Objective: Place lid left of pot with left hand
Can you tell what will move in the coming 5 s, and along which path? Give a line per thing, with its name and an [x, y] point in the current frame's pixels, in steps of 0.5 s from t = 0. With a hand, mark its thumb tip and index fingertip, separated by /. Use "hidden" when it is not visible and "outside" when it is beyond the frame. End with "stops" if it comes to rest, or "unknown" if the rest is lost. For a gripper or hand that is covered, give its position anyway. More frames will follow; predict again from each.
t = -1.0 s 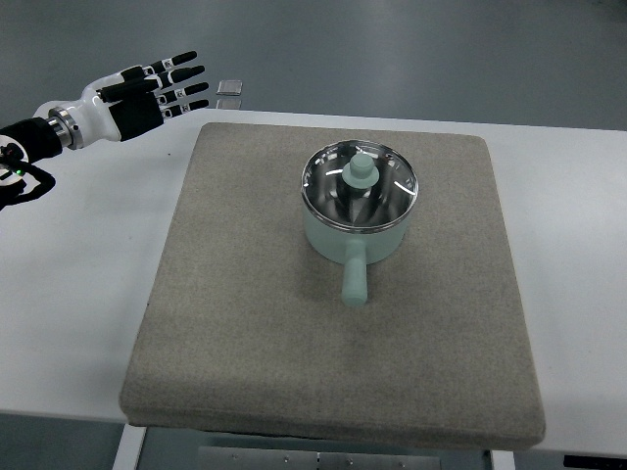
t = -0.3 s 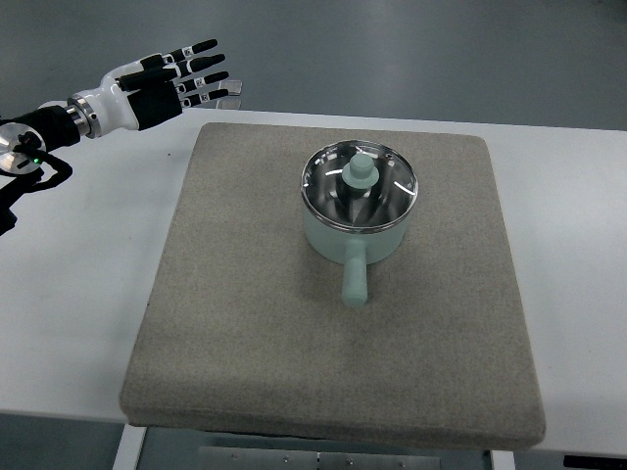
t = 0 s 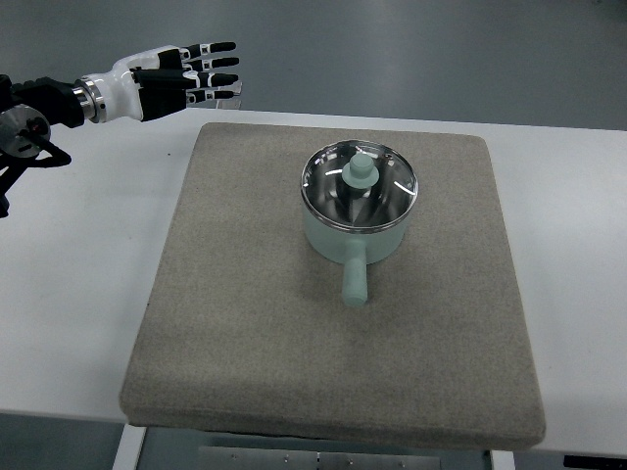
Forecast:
glass lid with mint green knob: [360, 184] [360, 184] [360, 184] [360, 184] [360, 184] [360, 184] [361, 184] [363, 182] [359, 163] [290, 142] [232, 162]
white and black robot hand: [237, 78]/[234, 45] [253, 121]/[275, 63] [295, 151]/[341, 87] [341, 175]/[399, 121] [346, 177]/[395, 141] [350, 177]/[386, 156] [353, 175]/[380, 161] [356, 172]/[379, 161] [353, 149]/[378, 138] [283, 127]/[306, 115] [224, 150]/[245, 136]

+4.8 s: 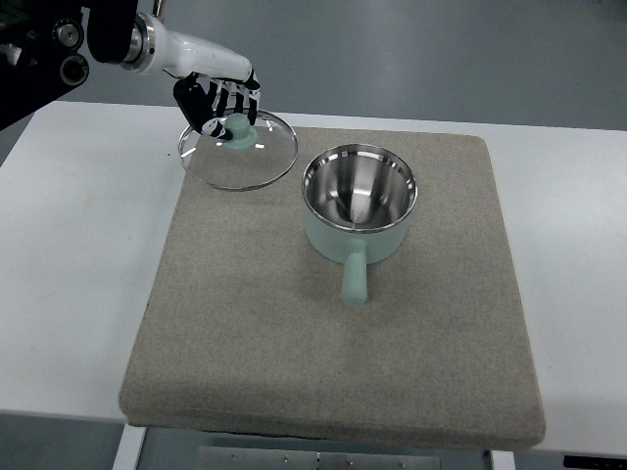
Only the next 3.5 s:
glass lid with mint green knob: [238, 150] [224, 179] [216, 203] [230, 204] stops
white and black robot hand: [230, 136]/[252, 122] [215, 170]/[235, 156] [206, 197]/[228, 177] [216, 194]/[246, 148] [230, 162]/[235, 96] [228, 92]/[215, 45] [210, 61]/[202, 31] [205, 76]/[200, 53]

